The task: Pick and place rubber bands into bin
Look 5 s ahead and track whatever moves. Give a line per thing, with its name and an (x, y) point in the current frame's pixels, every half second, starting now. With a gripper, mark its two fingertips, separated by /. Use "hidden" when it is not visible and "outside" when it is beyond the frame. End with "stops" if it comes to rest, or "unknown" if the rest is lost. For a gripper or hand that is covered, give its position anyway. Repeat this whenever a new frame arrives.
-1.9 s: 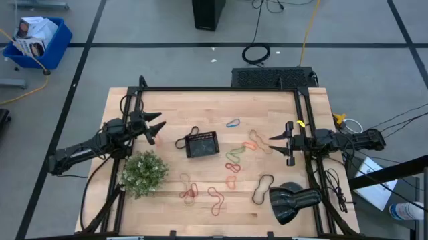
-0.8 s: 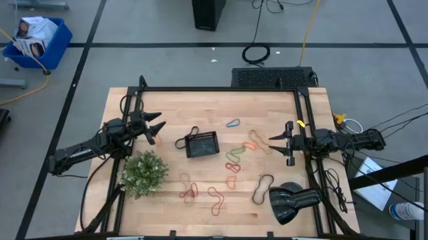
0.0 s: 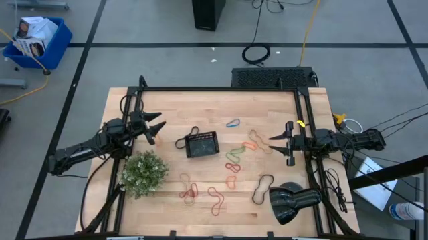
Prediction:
robot's left gripper: (162, 114)/(166, 122) (162, 114)/(166, 122) (162, 114)/(166, 122) (162, 114)/(166, 122) (162, 114)/(166, 122) (162, 114)/(166, 122) (162, 114)/(165, 121) (161, 113)/(165, 120) (164, 118)/(167, 127) (167, 114)/(170, 123) (175, 118)/(179, 127)
robot's right gripper: (268, 145)/(269, 139) (268, 145)/(269, 139) (268, 145)/(269, 139) (269, 144)/(269, 138) (270, 142)/(270, 136) (270, 143)/(270, 136) (268, 142)/(268, 136) (267, 140)/(268, 135) (267, 140)/(267, 134) (267, 132)/(270, 127) (267, 132)/(270, 126)

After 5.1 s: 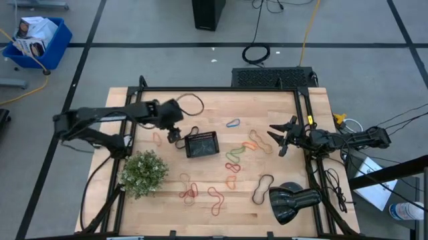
black rubber band: (187, 137) (187, 137) (187, 137) (187, 137) (187, 137) (186, 136) (185, 130) (191, 132) (198, 141) hidden hidden
robot's left gripper: (176, 122)/(180, 131) (176, 128)/(180, 137) (178, 133)/(181, 142) (177, 136)/(180, 144) (180, 140)/(180, 140) (177, 138)/(177, 138) (177, 126)/(177, 126) (192, 129)/(192, 130) (202, 142)/(202, 143) (202, 147)/(202, 148) (202, 141)/(202, 142)

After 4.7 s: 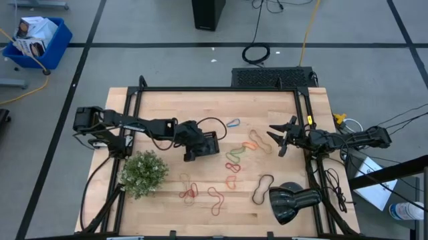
robot's left gripper: (202, 144)/(202, 146) (202, 140)/(202, 142) (193, 133)/(193, 134) (185, 127)/(185, 129) (185, 127)/(185, 129) (185, 126)/(185, 128) (184, 124)/(186, 131) (174, 119)/(178, 126) (164, 122)/(166, 127) (157, 126)/(158, 131) (158, 128)/(158, 133)

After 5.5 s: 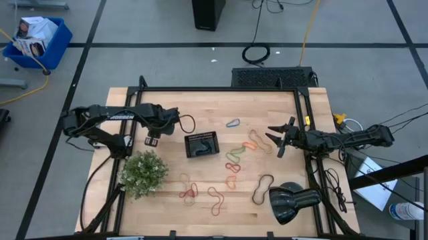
orange rubber band: (157, 139) (157, 139) (157, 139) (157, 139) (157, 139) (158, 139) (165, 130) (191, 128) (202, 133) (201, 137) (201, 139)
robot's left gripper: (158, 129)/(157, 134) (159, 132)/(157, 136) (157, 132)/(154, 136) (157, 136)/(154, 140) (157, 138)/(157, 139) (158, 135)/(158, 135) (166, 125)/(166, 125) (194, 123)/(194, 123) (202, 131)/(202, 131) (199, 134)/(199, 134) (198, 136)/(198, 136)

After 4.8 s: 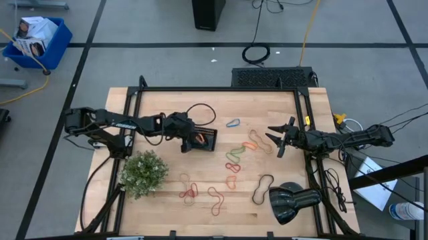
robot's left gripper: (198, 135)/(198, 135) (197, 136)/(198, 137) (198, 136)/(198, 137) (202, 132)/(203, 134) (203, 134)/(203, 136) (203, 134)/(203, 137) (202, 127)/(203, 132) stops

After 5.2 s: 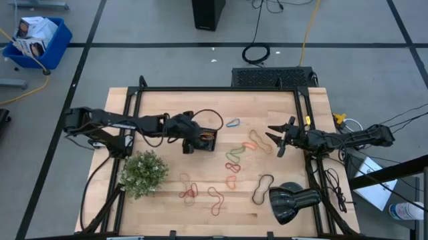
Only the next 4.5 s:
red rubber band: (189, 191) (189, 191) (189, 191) (189, 190) (190, 188) (190, 185) (191, 182) (193, 177) (194, 172) (195, 171)
tan rubber band: (187, 189) (187, 189) (187, 189) (187, 189) (187, 185) (187, 182) (187, 179) hidden hidden (198, 139)
robot's left gripper: (203, 130)/(203, 136) (191, 148)/(190, 155) (190, 165)/(188, 171) (188, 168)/(186, 174) (187, 171)/(185, 177) (187, 170)/(187, 171) (187, 160)/(187, 160) (188, 152)/(187, 153) (190, 135)/(190, 136) (192, 129)/(192, 129)

